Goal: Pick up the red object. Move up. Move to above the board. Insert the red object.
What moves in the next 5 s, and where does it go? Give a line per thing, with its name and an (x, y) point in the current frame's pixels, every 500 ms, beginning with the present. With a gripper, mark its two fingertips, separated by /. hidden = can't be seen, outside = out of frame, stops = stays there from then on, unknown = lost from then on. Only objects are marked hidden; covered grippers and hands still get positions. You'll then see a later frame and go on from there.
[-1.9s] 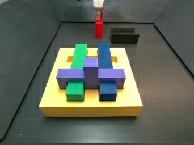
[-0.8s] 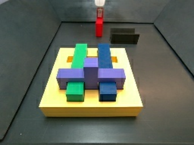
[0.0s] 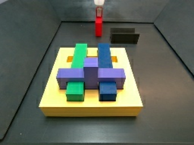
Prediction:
red three-pronged block: (99, 21) (99, 14) (100, 3) hidden hidden (117, 1) (124, 1) (127, 1) (108, 2) (95, 12) (95, 26)
robot gripper: (99, 14)/(99, 17) (99, 7)/(99, 9) outside outside outside outside outside outside outside outside outside

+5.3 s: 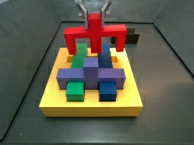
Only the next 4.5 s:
red three-pronged block: (95, 35) (95, 34) (95, 34) (94, 34) (94, 34) (93, 35) (91, 37) (90, 40) (92, 45) (92, 46)
robot gripper: (87, 29)/(103, 28) (87, 29)/(102, 28) (86, 29)/(102, 28) (86, 28)/(102, 28) (86, 28)/(102, 28) (85, 29)/(101, 28) (83, 31)/(98, 31) (82, 35)/(97, 34) (85, 40)/(99, 40) (85, 41)/(99, 40)

